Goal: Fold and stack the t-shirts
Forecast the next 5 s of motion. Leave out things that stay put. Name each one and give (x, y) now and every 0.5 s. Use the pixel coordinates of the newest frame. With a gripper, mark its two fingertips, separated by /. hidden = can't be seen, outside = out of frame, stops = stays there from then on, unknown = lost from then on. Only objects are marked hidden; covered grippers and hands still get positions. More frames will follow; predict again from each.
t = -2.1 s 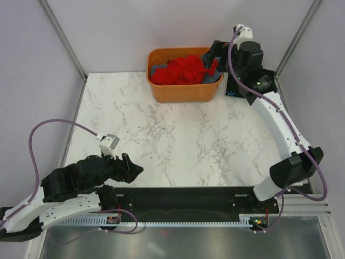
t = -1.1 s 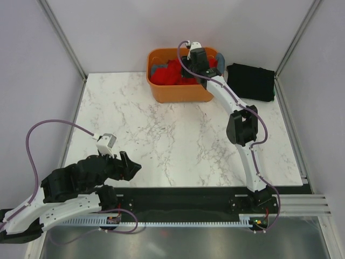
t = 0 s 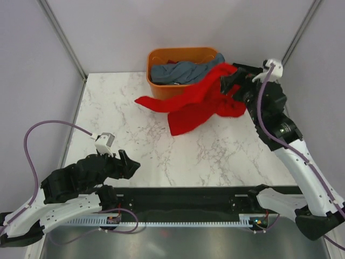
red t-shirt: (198, 100) (191, 128) (192, 128) (193, 128) (193, 128) (193, 128) (192, 128) (193, 129) (192, 127) (194, 126) (194, 141)
robot's left gripper: (125, 161)/(140, 163) (128, 158)/(148, 158) (123, 146)/(140, 139) (127, 147)/(143, 140) (127, 148)/(143, 141) (127, 148)/(143, 140) (130, 138)/(145, 130) (137, 129)/(148, 123) (145, 123)/(145, 123) (111, 80)/(111, 80) (70, 99)/(70, 99)
robot's right gripper: (222, 75)/(241, 81) (211, 129)/(228, 135) (170, 136)/(182, 135) (181, 138)/(191, 135) (185, 138)/(190, 137) (192, 140)/(192, 140) (205, 142)/(205, 142) (218, 147)/(218, 147) (226, 146)/(226, 146) (260, 105)/(260, 105) (315, 104)/(315, 104)

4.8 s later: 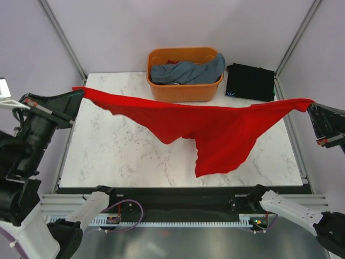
red t-shirt: (201, 128) (180, 165) (171, 164) (178, 164) (180, 164) (184, 157) (187, 151) stops
robot's left gripper: (81, 89)/(81, 89) (38, 124)/(38, 124) (89, 88)/(89, 88) (107, 126)/(119, 116) (115, 131)/(127, 121) (131, 134)/(143, 126) (128, 124)/(141, 117) (139, 162)/(149, 160) (143, 170)/(153, 170) (142, 167)/(150, 167) (145, 165)/(145, 165)
robot's right gripper: (303, 99)/(303, 99) outside (251, 67)/(251, 67) (221, 92)/(239, 90) (204, 128)/(220, 132) (204, 114)/(218, 118) (208, 110)/(224, 113) (210, 129)/(228, 132) (212, 142)/(229, 145) (212, 146)/(229, 149) (212, 147)/(229, 150)

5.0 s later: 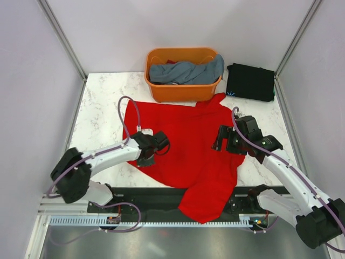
red t-shirt: (187, 150) (187, 149) (187, 149) (187, 149) (187, 149) (187, 147) (186, 139) (184, 135) stops
robot's left gripper: (144, 165)/(144, 165) (123, 156)/(123, 156) (123, 158)/(123, 158) (122, 162)/(122, 162) (122, 162)/(122, 162) (122, 161)/(122, 161) (131, 152)/(131, 152) (126, 141)/(126, 141) (126, 134)/(126, 134) (118, 137)/(136, 131) (120, 160)/(133, 148)
robot's right gripper: (212, 147)/(229, 150) (212, 151)/(228, 155) (205, 182)/(221, 185) (193, 220)/(210, 215) (201, 217)/(211, 215) (201, 199)/(201, 199) (210, 150)/(210, 150) (217, 128)/(217, 128) (221, 118)/(221, 118) (221, 126)/(238, 129) (223, 157)/(235, 164)

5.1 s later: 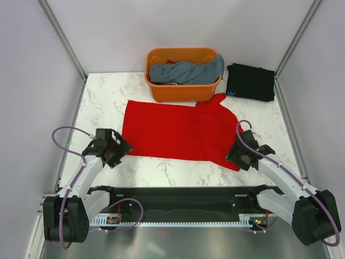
red t-shirt: (183, 133) (183, 133) (183, 131) (182, 131) (182, 139) (180, 146) (179, 148) stops
robot's left gripper: (120, 161)/(132, 149) (120, 160)/(131, 147) (126, 151)/(127, 150) (115, 138)/(115, 138) (115, 153)/(115, 153) (109, 170)/(117, 157) (100, 153)/(115, 140) (115, 147)/(129, 140) (116, 145)/(130, 138) (114, 145)/(128, 137) (108, 133)/(119, 126)
robot's right gripper: (226, 159)/(237, 165) (228, 164)/(239, 171) (233, 166)/(233, 166) (244, 147)/(244, 147) (241, 158)/(242, 159) (241, 157)/(248, 163) (223, 129)/(234, 136) (214, 96)/(221, 101) (217, 100)/(224, 105) (219, 103)/(219, 103) (205, 101)/(205, 101)

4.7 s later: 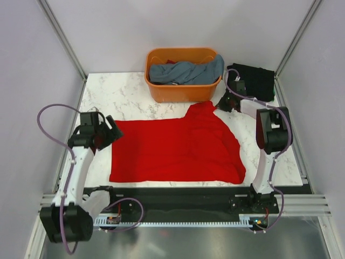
red t-shirt: (179, 148) (178, 149) (178, 149) (177, 149) (177, 152) (178, 155) (178, 157) (178, 157) (180, 156) (190, 145) (205, 145)
robot's left gripper: (109, 143)/(123, 134) (109, 127)/(118, 121) (114, 124)/(119, 120) (117, 120)/(117, 120) (110, 118)/(110, 118) (112, 128)/(112, 128) (107, 142)/(116, 136) (107, 136)/(121, 127) (137, 146)/(152, 143) (148, 161)/(162, 159) (177, 179)/(192, 178)
robot's right gripper: (216, 106)/(216, 106) (204, 105)/(204, 105) (205, 110)/(205, 110) (208, 111)/(208, 111) (218, 119)/(218, 119) (227, 132)/(227, 132) (229, 150)/(232, 151) (222, 149)/(233, 155) (209, 154)/(221, 162) (218, 121)/(230, 129) (225, 112)/(238, 118)

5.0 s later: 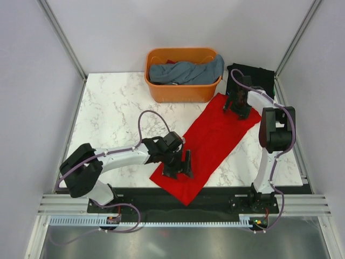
red t-shirt: (206, 145) (206, 145) (205, 145) (205, 145) (206, 145) (208, 147) (211, 146) (213, 144) stops
robot's left gripper: (177, 177)/(192, 177) (155, 154)/(171, 152) (142, 160)/(157, 157) (146, 169)/(157, 166) (157, 176)/(159, 176) (158, 162)/(158, 162) (166, 149)/(166, 149) (181, 133)/(181, 133) (190, 127)/(190, 127) (192, 125)/(197, 125) (190, 112)/(202, 110)
robot's right gripper: (225, 112)/(238, 119) (198, 154)/(212, 157) (189, 199)/(199, 200) (188, 196)/(189, 197) (190, 198)/(190, 198) (178, 206)/(178, 206) (191, 180)/(191, 180) (210, 163)/(210, 163) (217, 162)/(217, 162) (220, 158)/(226, 160) (219, 135)/(230, 141)

